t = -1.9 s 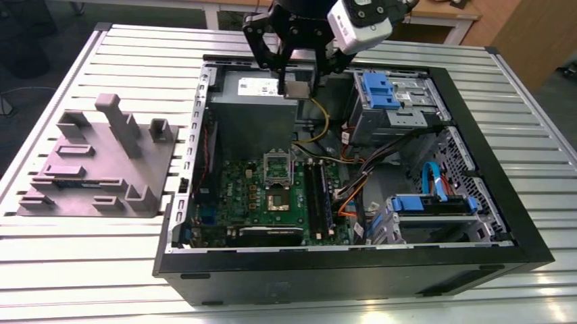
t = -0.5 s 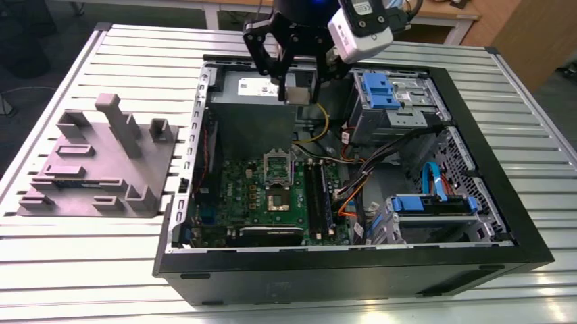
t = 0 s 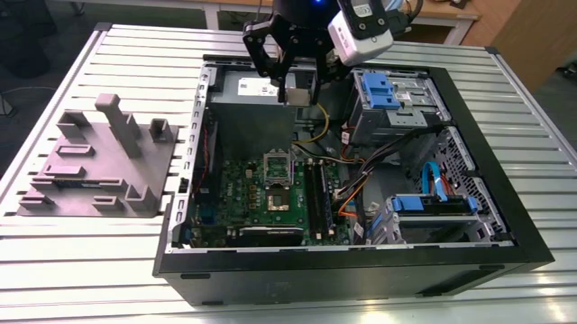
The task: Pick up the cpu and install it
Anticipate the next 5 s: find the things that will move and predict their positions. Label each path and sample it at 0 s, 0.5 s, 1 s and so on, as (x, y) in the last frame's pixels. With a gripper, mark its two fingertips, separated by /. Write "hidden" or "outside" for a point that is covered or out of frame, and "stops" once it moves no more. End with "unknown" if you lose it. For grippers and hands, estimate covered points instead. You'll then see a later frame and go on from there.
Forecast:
square silver CPU: (298, 97) (298, 98) (298, 98) (297, 100) (297, 102) (297, 104) (297, 106) (297, 107) stops
gripper: (313, 101)/(285, 101) (313, 102)/(285, 101) (313, 103)/(285, 102) (312, 104)/(285, 103) (312, 106)/(285, 105) (312, 107)/(285, 106) (312, 110)/(284, 109) (312, 111)/(284, 110) (312, 114)/(285, 113) stops

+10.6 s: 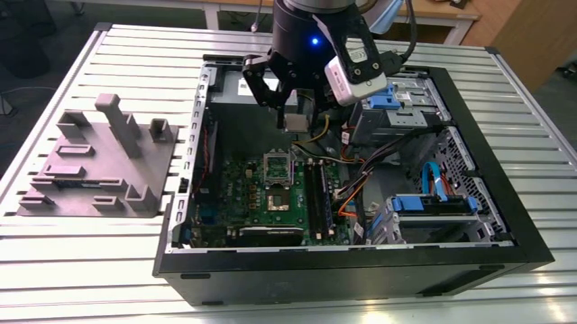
square silver CPU: (296, 122) (295, 130) (294, 135) (293, 136) (292, 137) (290, 140) (290, 145) (289, 149) (288, 153) (288, 156) (288, 158)
gripper: (311, 127)/(284, 126) (310, 135)/(283, 135) (309, 140)/(282, 139) (308, 140)/(282, 139) (308, 142)/(282, 141) (306, 146)/(280, 145) (305, 149)/(280, 149) (304, 153)/(279, 153) (304, 157)/(279, 156) (303, 159)/(279, 159) (303, 163)/(279, 162)

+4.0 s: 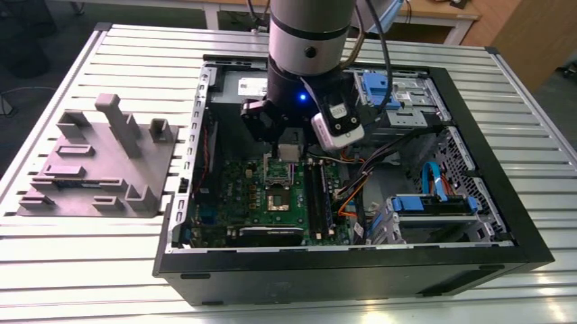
square silver CPU: (288, 153) (288, 156) (288, 158) (287, 161) (286, 167) (285, 173) (284, 177) (283, 182) (282, 186) (280, 189) (279, 192)
gripper: (304, 157)/(279, 156) (303, 159)/(279, 159) (303, 163)/(279, 162) (302, 165)/(278, 165) (300, 171)/(277, 171) (300, 177)/(276, 177) (298, 180)/(275, 180) (298, 184)/(275, 185) (297, 188)/(274, 189) (295, 192)/(272, 192) (293, 195)/(271, 195)

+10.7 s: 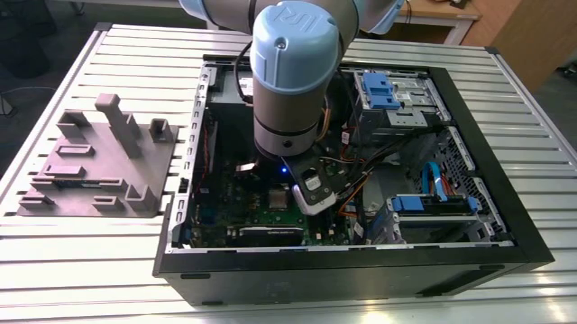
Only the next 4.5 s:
gripper: (292, 202)/(271, 202) (294, 201)/(269, 202) (294, 200)/(268, 200) (290, 197)/(272, 198) (284, 196)/(277, 196) (281, 196)/(280, 196) (281, 196)/(280, 196) (281, 196)/(280, 196) (281, 196)/(280, 196) (281, 191)/(281, 191)

